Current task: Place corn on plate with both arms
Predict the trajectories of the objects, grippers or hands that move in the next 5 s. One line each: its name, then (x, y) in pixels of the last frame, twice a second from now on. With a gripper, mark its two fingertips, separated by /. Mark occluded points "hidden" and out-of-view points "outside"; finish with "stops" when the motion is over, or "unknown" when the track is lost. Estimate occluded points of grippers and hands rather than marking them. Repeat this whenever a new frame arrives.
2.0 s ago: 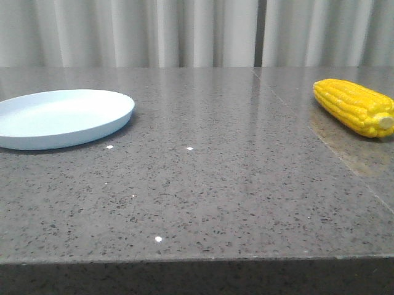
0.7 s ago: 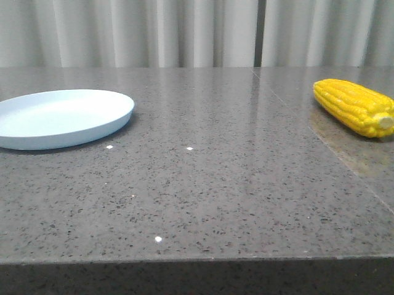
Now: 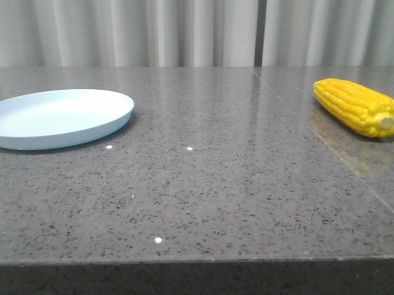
light blue plate: (59, 119) (59, 119) (59, 119) (59, 119) (59, 119) (58, 120) (74, 111) (137, 74) (162, 100) (173, 119) (173, 119)
robot's left gripper: outside outside outside outside outside outside outside (64, 55)/(65, 55) (105, 90)/(106, 89) (93, 93)/(119, 83) (21, 44)/(44, 42)

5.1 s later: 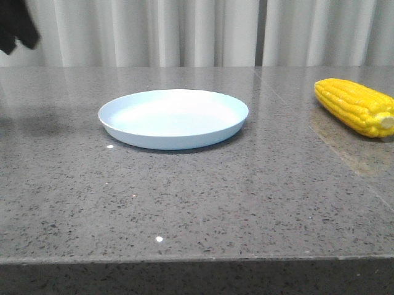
yellow corn cob: (355, 108) (355, 108) (355, 108) (355, 108) (355, 108) (355, 108) (351, 101) (338, 82) (264, 76) (189, 101) (183, 106)
robot's left gripper: (6, 36)/(25, 34) outside outside outside stops
robot's right gripper: outside outside outside outside outside (332, 79)/(380, 89) (334, 107)/(364, 112) (319, 86)/(349, 92) (193, 68)/(226, 74) (165, 101)/(198, 106) (158, 94)/(207, 101)

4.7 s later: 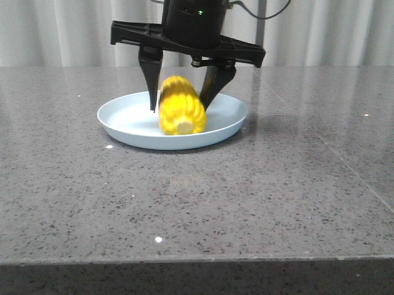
robot's right gripper: (162, 100)/(200, 106) (171, 43)/(222, 51) outside outside outside outside outside outside stops

